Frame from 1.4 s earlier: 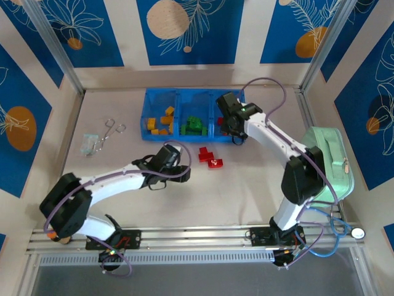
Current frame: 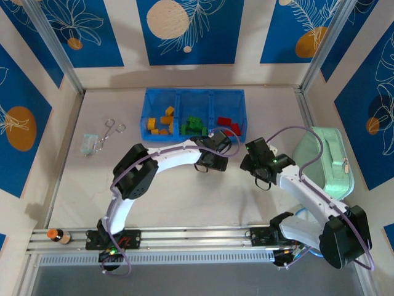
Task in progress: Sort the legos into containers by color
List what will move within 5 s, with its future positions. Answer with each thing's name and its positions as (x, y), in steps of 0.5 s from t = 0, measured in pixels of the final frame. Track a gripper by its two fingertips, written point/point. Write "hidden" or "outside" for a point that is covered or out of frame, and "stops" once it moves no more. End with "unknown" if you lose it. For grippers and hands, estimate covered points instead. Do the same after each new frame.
red rectangular lego brick: hidden hidden (217, 165) hidden hidden hidden hidden (226, 108) stops
robot's left gripper: (207, 162)/(222, 166) (209, 162)/(225, 166) (212, 163)/(226, 167) (215, 160)/(228, 165) (219, 120)/(234, 125) (212, 110)/(227, 115) (215, 106)/(231, 112) (188, 138)/(204, 143) (160, 165)/(177, 169) (156, 165)/(173, 169) (156, 166)/(173, 170)
robot's right gripper: (248, 164)/(263, 171) (250, 164)/(264, 171) (251, 164)/(265, 172) (253, 163)/(267, 172) (254, 165)/(268, 174) (253, 167)/(267, 175) (249, 169)/(263, 176) (228, 163)/(244, 167) (200, 151)/(221, 150) (197, 154)/(215, 151) (202, 156)/(213, 154)

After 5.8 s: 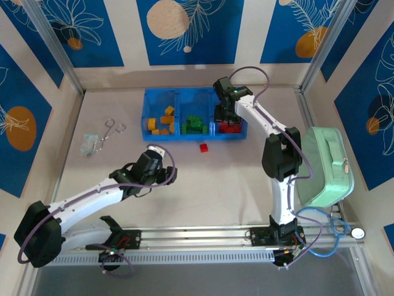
small red square lego brick: (204, 148) (204, 148) (204, 148) (204, 148) (203, 149) (212, 138) (221, 127) (231, 117) (233, 119) (236, 122) (237, 123)
robot's left gripper: (157, 168)/(173, 171) (157, 167)/(173, 170) (158, 169)/(174, 172) (158, 168)/(173, 171) (157, 167)/(173, 170) (156, 166)/(172, 169) (154, 163)/(170, 166) (150, 162)/(166, 165) (142, 159)/(161, 161) (119, 156)/(143, 157) (100, 163)/(126, 160)
robot's right gripper: (221, 121)/(232, 121) (218, 119)/(237, 119) (199, 141)/(216, 138) (200, 152)/(212, 150) (201, 149)/(206, 148) (210, 125)/(216, 125) (232, 110)/(238, 111) (226, 112)/(239, 113) (223, 113)/(240, 114) (235, 130)/(258, 130) (258, 161)/(282, 163)

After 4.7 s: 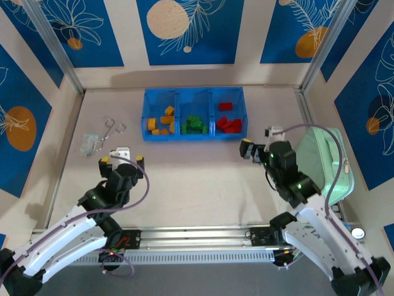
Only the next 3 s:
robot's left gripper: (110, 158)/(136, 157) (96, 164)/(122, 160) (98, 167)/(123, 163) (97, 163)/(120, 158) (102, 153)/(125, 148) (115, 146)/(138, 147) (111, 139)/(133, 139)
robot's right gripper: (246, 140)/(270, 141) (262, 161)/(286, 165) (260, 164)/(283, 167) (262, 156)/(284, 160) (253, 142)/(274, 144) (252, 138)/(273, 139) (254, 135)/(275, 136)

